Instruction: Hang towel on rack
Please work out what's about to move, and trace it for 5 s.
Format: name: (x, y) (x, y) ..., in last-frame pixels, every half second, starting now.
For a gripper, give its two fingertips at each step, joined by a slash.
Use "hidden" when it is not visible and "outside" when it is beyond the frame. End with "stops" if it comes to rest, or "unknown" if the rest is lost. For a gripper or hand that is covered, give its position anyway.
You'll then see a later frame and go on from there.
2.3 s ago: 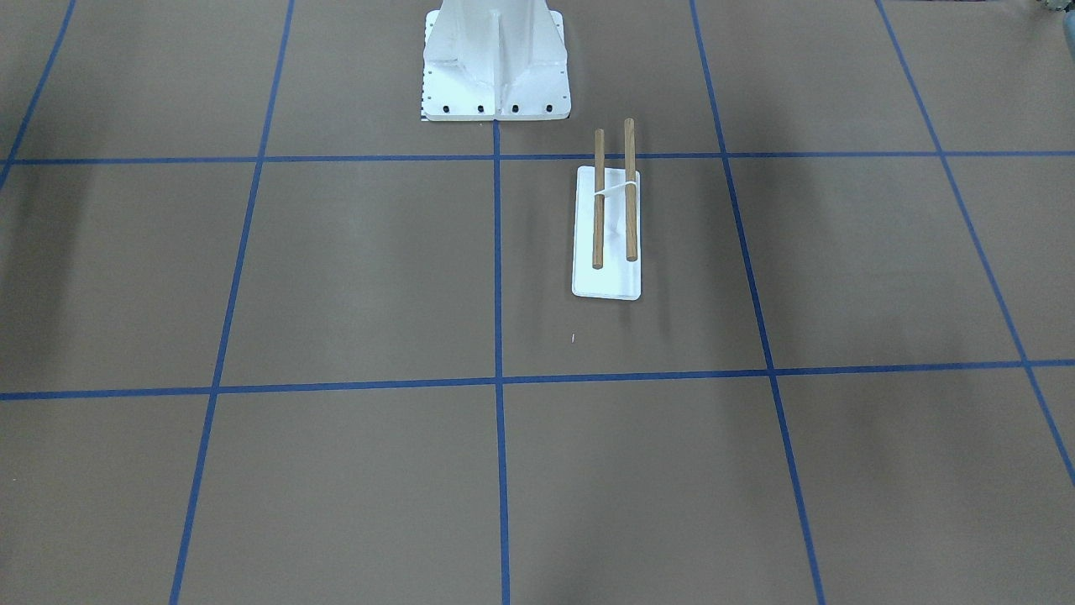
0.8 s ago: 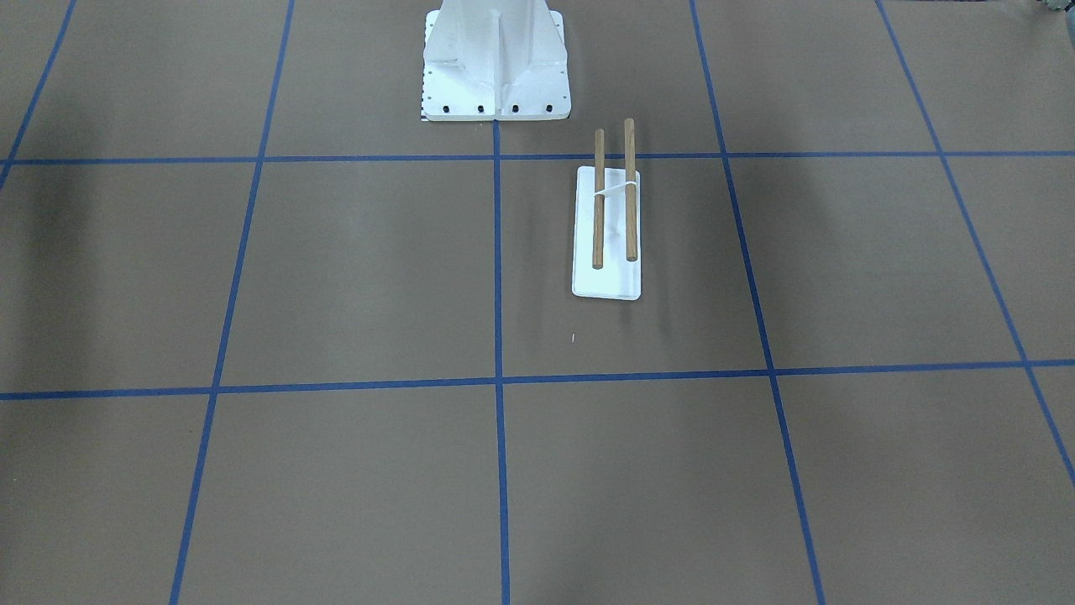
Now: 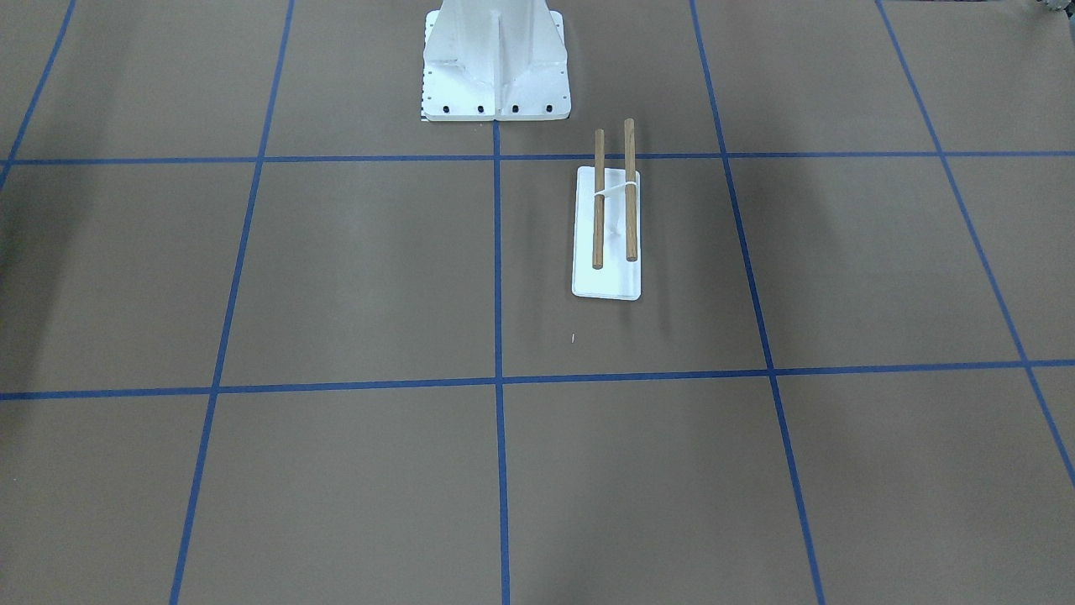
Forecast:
gray and blue towel: hidden hidden hidden hidden hidden hidden hidden hidden (292, 383) (373, 359) (448, 331)
robot's left gripper: outside outside outside outside outside outside outside outside (995, 287)/(928, 261) (772, 274)/(725, 268) (617, 255)/(583, 267)
robot's right gripper: outside outside outside outside outside outside outside outside (223, 384)/(221, 385) (362, 324)/(361, 325) (436, 297)/(434, 298)

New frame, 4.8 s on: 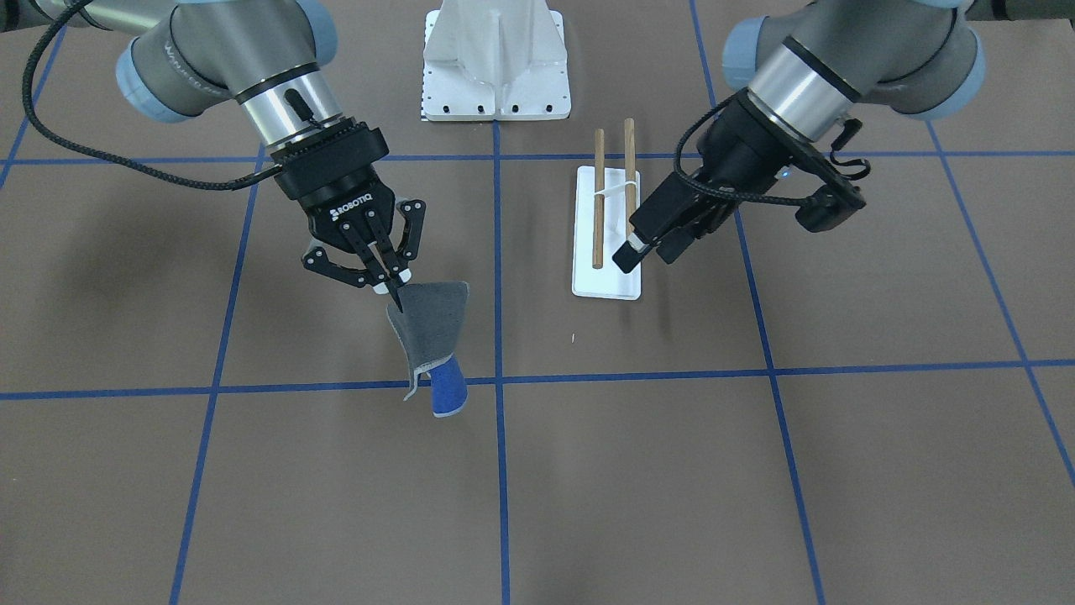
gray and blue towel: (432, 341) (470, 316) (496, 300) (491, 304) (487, 308) (482, 309) (485, 306) (487, 303) (490, 300) (515, 296) (546, 292)
robot's left gripper: (662, 259)/(622, 265) (584, 267)/(561, 289) (563, 281)/(546, 310) (546, 263)/(528, 288) (538, 249)/(519, 273) (527, 250)/(514, 268) (527, 251)/(515, 268) (519, 262)/(517, 264) (519, 257)/(519, 258) (533, 265)/(533, 265) (567, 260)/(567, 260)
robot's right gripper: (410, 308)/(408, 309) (461, 280)/(459, 281) (482, 254)/(480, 255) (480, 256)/(478, 257) (472, 261)/(470, 262) (467, 263)/(465, 264) (467, 263)/(465, 264) (468, 263)/(466, 264) (467, 263)/(463, 264) (494, 239)/(432, 268) (444, 265)/(369, 290)

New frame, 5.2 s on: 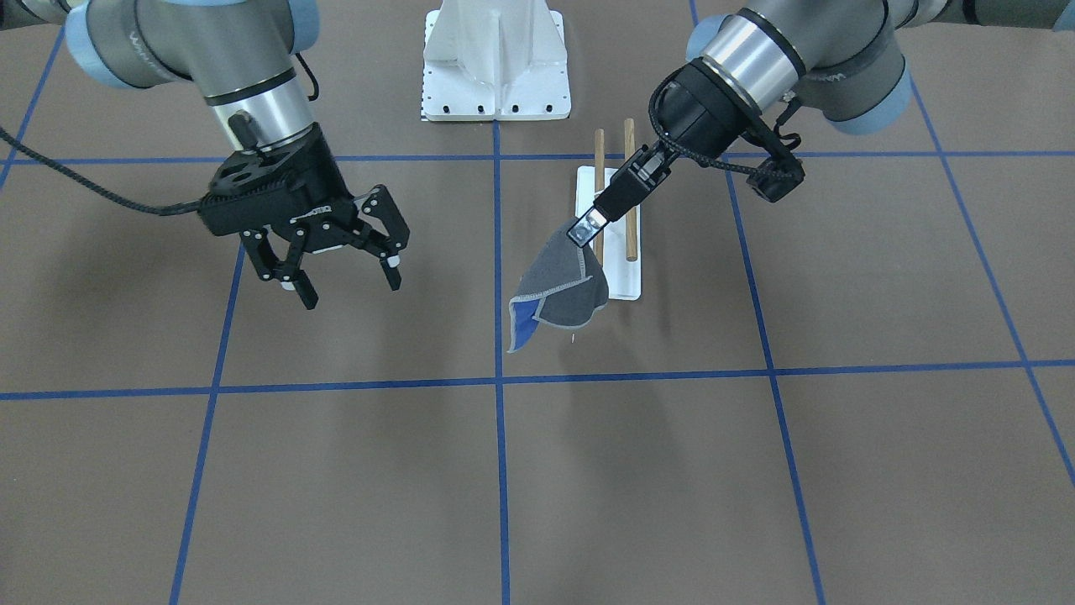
gray and blue towel: (559, 291) (569, 260) (578, 230) (590, 205) (613, 205) (622, 206) (616, 207) (610, 208) stops
robot's left gripper: (574, 239)/(574, 239) (539, 180)/(539, 180) (560, 163)/(559, 163) (639, 165)/(639, 165) (693, 181)/(692, 181) (708, 208)/(707, 208) (713, 222)/(713, 222) (730, 236)/(720, 236) (814, 264)/(768, 258) (985, 288)/(917, 276) outside
robot's right gripper: (395, 287)/(318, 306) (254, 327)/(164, 345) (157, 364)/(58, 388) (110, 382)/(5, 404) (8, 408)/outside outside outside outside outside outside outside

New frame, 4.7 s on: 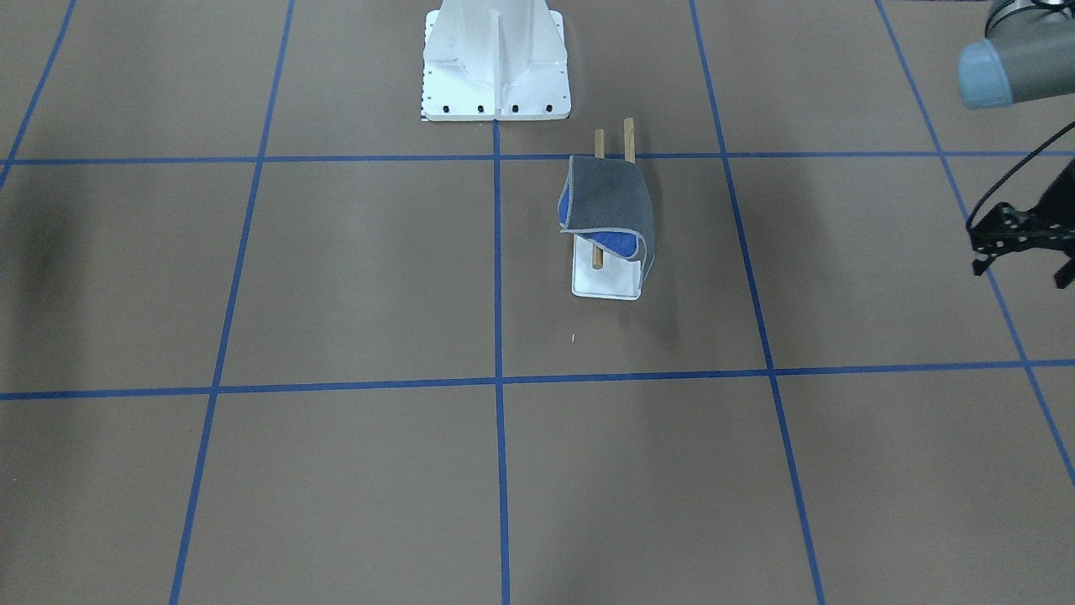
robot's left gripper: (1056, 283)/(981, 271) outside outside outside outside stops

